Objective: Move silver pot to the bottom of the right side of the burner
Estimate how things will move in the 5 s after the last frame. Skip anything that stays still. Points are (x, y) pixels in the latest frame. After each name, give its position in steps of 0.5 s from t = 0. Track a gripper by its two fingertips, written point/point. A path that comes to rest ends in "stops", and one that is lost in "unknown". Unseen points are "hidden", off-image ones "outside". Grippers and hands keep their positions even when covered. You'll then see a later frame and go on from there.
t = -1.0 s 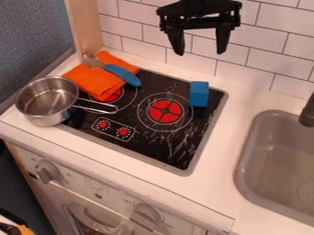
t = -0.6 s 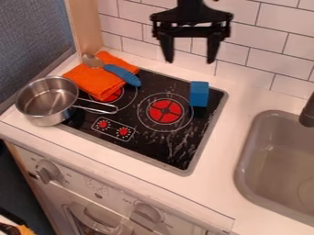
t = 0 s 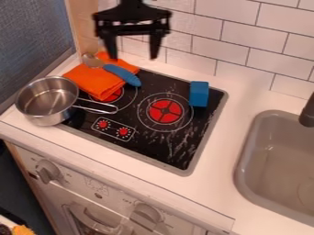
silver pot: (51, 101) (51, 101) (51, 101) (49, 102) (48, 104) (46, 94) (58, 67) (112, 85) (149, 120) (169, 139) (172, 140)
black robot gripper: (114, 59)/(153, 59) (78, 78)/(115, 75) (61, 99)/(96, 95) (66, 101)/(82, 99) (70, 104)/(74, 103) (68, 95)/(74, 95) (84, 70)/(90, 69) (139, 90)/(148, 89) (174, 127)/(182, 127) (190, 149)/(202, 150) (181, 156)/(209, 155)

